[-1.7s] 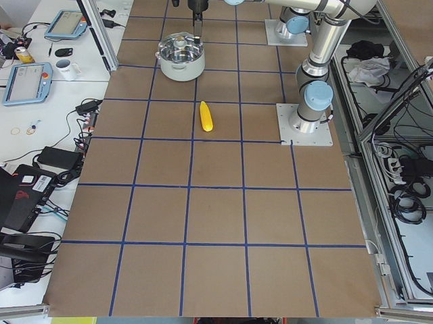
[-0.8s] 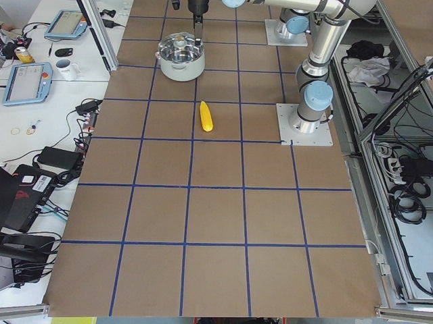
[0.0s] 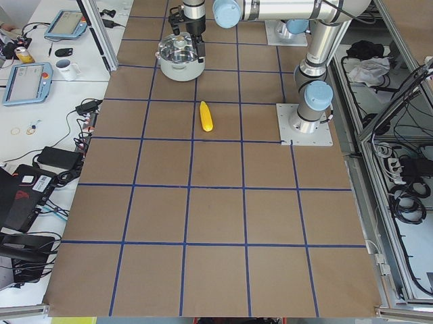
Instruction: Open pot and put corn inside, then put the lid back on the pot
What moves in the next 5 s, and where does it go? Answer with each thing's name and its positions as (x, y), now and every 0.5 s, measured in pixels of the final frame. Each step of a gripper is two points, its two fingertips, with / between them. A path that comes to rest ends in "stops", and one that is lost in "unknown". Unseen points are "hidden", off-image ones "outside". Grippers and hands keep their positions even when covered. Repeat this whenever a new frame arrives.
glass pot lid: (181, 47) (181, 47) (181, 47) (181, 47) (181, 47) (181, 47) (181, 47) (181, 45) (184, 34) (188, 23) (205, 5)
robot's left gripper: (201, 61)/(196, 48) (197, 74)/(185, 64) (196, 92)/(181, 83) (200, 95)/(184, 90) (204, 100)/(186, 98) (207, 106)/(190, 107) (210, 109)/(193, 111) (210, 114)/(193, 116) (212, 115)/(196, 118) (211, 117)/(201, 118) (208, 115)/(200, 116)
robot's right gripper: outside outside outside (182, 30)/(186, 21) (177, 43)/(181, 33) (178, 45)/(183, 35) (179, 45)/(183, 38) (180, 46)/(183, 41) (180, 39)/(183, 34) (191, 14)/(192, 8) outside

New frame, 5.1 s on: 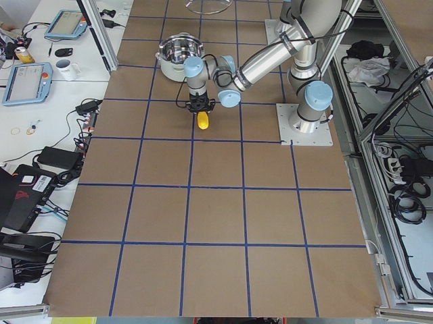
yellow corn cob: (202, 115) (195, 108) (187, 101) (186, 88) (183, 74) (181, 60) (181, 46) (182, 44) (183, 46) (181, 46) (178, 46)
robot's left gripper: (206, 115)/(198, 115) (200, 114)/(194, 114) (192, 105)/(187, 102) (188, 88)/(185, 83) (183, 76)/(182, 71) (181, 64)/(181, 59) (180, 51)/(181, 46) (181, 45)/(182, 41) (183, 50)/(184, 46) (178, 48)/(179, 44) (178, 50)/(179, 46)

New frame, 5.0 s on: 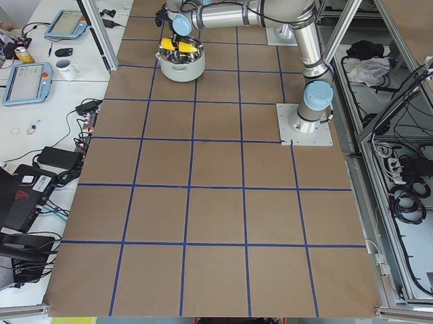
yellow corn cob: (178, 46) (178, 46) (178, 48) (179, 51) (179, 53) (179, 58) stops
robot's left gripper: (177, 50)/(179, 46) (177, 50)/(179, 46) (177, 50)/(179, 46) (178, 51)/(179, 45) (177, 52)/(179, 40) (176, 47)/(178, 35) (176, 45)/(175, 32) (190, 48)/(186, 33) (198, 43)/(193, 29) (199, 39)/(197, 26) (203, 45)/(202, 32)
robot's right gripper: outside outside outside outside outside outside outside (191, 13)/(192, 8) (185, 38)/(187, 33) (182, 42)/(184, 37) (180, 43)/(183, 38)

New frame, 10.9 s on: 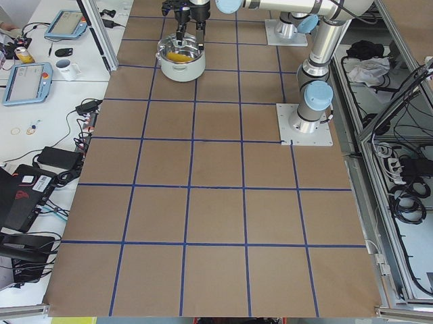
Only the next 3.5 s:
robot's right gripper: (181, 45)/(183, 40) (181, 45)/(183, 40) (182, 46)/(184, 40) (181, 46)/(184, 38) (182, 24)/(186, 15) outside outside outside

